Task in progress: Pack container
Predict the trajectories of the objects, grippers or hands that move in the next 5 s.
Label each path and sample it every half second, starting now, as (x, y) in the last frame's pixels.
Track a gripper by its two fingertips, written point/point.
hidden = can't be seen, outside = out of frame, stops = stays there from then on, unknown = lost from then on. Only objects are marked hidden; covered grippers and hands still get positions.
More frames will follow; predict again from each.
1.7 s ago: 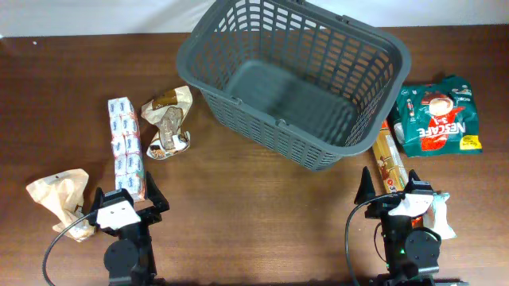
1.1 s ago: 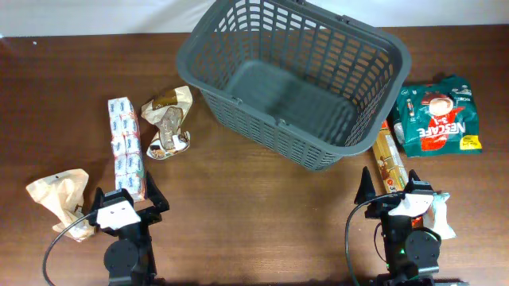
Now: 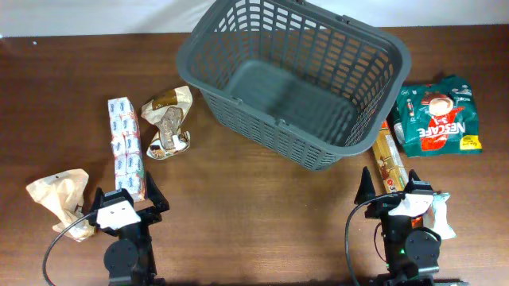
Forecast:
robot's left gripper: (106, 188)/(148, 174) (104, 186)/(151, 176) (112, 153)/(163, 152) (117, 142)/(171, 151) (153, 169)/(153, 169) (137, 196)/(137, 196) (151, 191)/(151, 191) (173, 147)/(173, 147) (165, 69)/(165, 69) (197, 46)/(197, 46) (204, 50)/(204, 50)
robot's right gripper: (367, 170)/(408, 172) (373, 170)/(419, 167) (393, 211)/(442, 195) (387, 232)/(434, 209) (402, 232)/(402, 232) (434, 188)/(434, 188) (356, 122)/(356, 122) (346, 150)/(346, 150) (325, 202)/(325, 202) (298, 184)/(298, 184) (313, 193)/(313, 193)

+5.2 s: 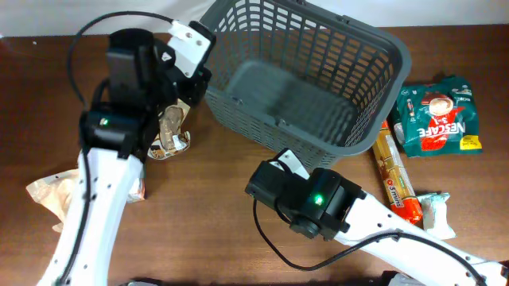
grey plastic basket: (293, 82) (293, 82) (293, 82) (291, 77) (289, 73) (280, 64) (274, 64) stops
robot's left gripper: (207, 57)/(207, 57) (217, 69)/(217, 69) (216, 76)/(216, 76) (216, 77)/(216, 77) (216, 84)/(216, 84) (216, 92)/(216, 92) (213, 96)/(213, 96) (205, 68)/(214, 79) outside/(161, 2) (59, 118)/(70, 113) (79, 166)/(102, 153)
robot's right gripper: (312, 193)/(312, 193) (303, 186)/(303, 186) (298, 171)/(298, 171) (305, 166)/(305, 166) (311, 144)/(311, 144) (318, 127)/(318, 127) (320, 121)/(320, 121) (313, 126)/(325, 115) (309, 136)/(350, 108) (480, 138)/outside (500, 167)/outside

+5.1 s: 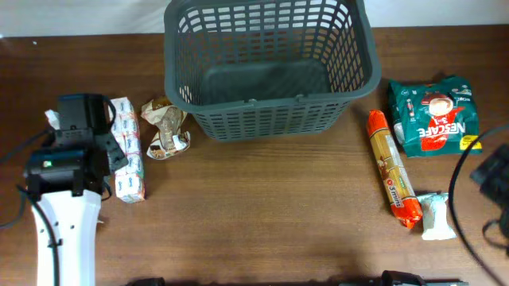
green Nescafe bag: (436, 117) (436, 117) (436, 117) (436, 117) (434, 116) (427, 114) (431, 104) (454, 81) (465, 21) (342, 24) (290, 68)
robot's left gripper: (84, 170)/(108, 157) (78, 151)/(114, 133) (72, 130)/(115, 117) (96, 128)/(135, 119) (96, 127)/(135, 120) (99, 129)/(138, 122) (100, 130)/(138, 123) (99, 128)/(137, 121) stops
robot's right gripper: (503, 159)/outside (489, 116)/outside (472, 117)/outside (451, 120)/(486, 125) (436, 110)/(466, 115) (423, 111)/(450, 115) (432, 112)/(433, 112) (451, 98)/(452, 98) outside outside (295, 57)/(296, 57)

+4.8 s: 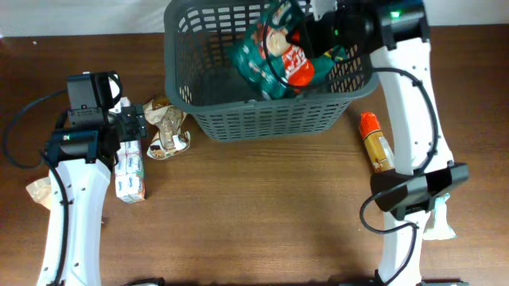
green Nescafe bag: (285, 54) (298, 89) (295, 90) stops
orange spaghetti pack: (389, 170) (389, 170) (389, 170) (389, 170) (389, 170) (389, 170) (387, 167) (423, 125) (445, 65) (361, 66) (278, 67)
robot's right gripper: (290, 37)/(291, 37) (288, 72)/(311, 61) (391, 2)/(442, 1) (438, 94)/(480, 107) (394, 143)/(430, 150) (374, 176)/(406, 177) (381, 182)/(387, 182) (408, 145)/(413, 146) (461, 1)/(466, 2) (281, 13)/(286, 10) (279, 87)/(282, 85)

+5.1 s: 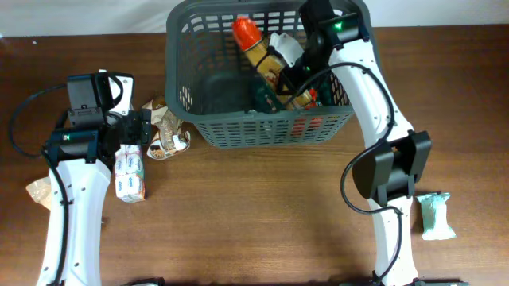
orange spaghetti pack: (278, 70) (264, 98) (257, 101) stops
robot's right gripper: (281, 91)/(283, 88) (269, 82)/(291, 58) (435, 13)/(477, 35) (476, 58)/outside (463, 137)/outside (420, 181)/(467, 196) (407, 197)/(449, 194) (406, 213)/(446, 208) (416, 201)/(459, 202) (421, 207)/(463, 208) (412, 201)/(444, 202)

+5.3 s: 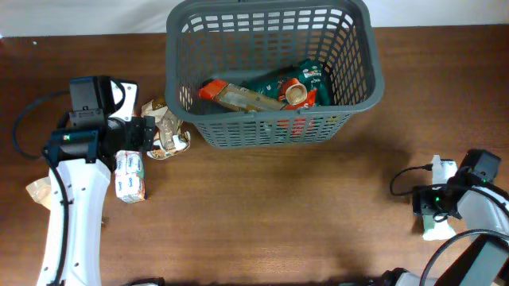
small mint-green packet: (435, 215) (441, 217) hidden hidden hidden (227, 73) stops
long tissue multipack: (126, 149) (126, 149) (126, 149) (126, 149) (126, 149) (126, 149) (131, 148) (142, 146) (154, 145) stops
crumpled brown snack pouch: (167, 123) (167, 123) (167, 123) (167, 123) (167, 123) (167, 123) (167, 123) (167, 123) (178, 122) stops
robot's left gripper: (110, 128)/(149, 130) (110, 128)/(149, 130) (110, 127)/(149, 130) (109, 124)/(149, 127) (109, 124)/(148, 127) (105, 125)/(148, 127) (65, 151)/(103, 142) (108, 149)/(136, 146) (114, 120)/(144, 121) (127, 123)/(150, 111) (139, 127)/(150, 118)
robot's right gripper: (416, 203)/(445, 205) (441, 210)/(442, 211) (474, 136)/(475, 136) outside (270, 30)/(270, 30) (262, 61)/(292, 43) (370, 6)/outside (420, 40)/(482, 31) (407, 61)/(463, 53) (405, 62)/(460, 54) (401, 63)/(456, 55)

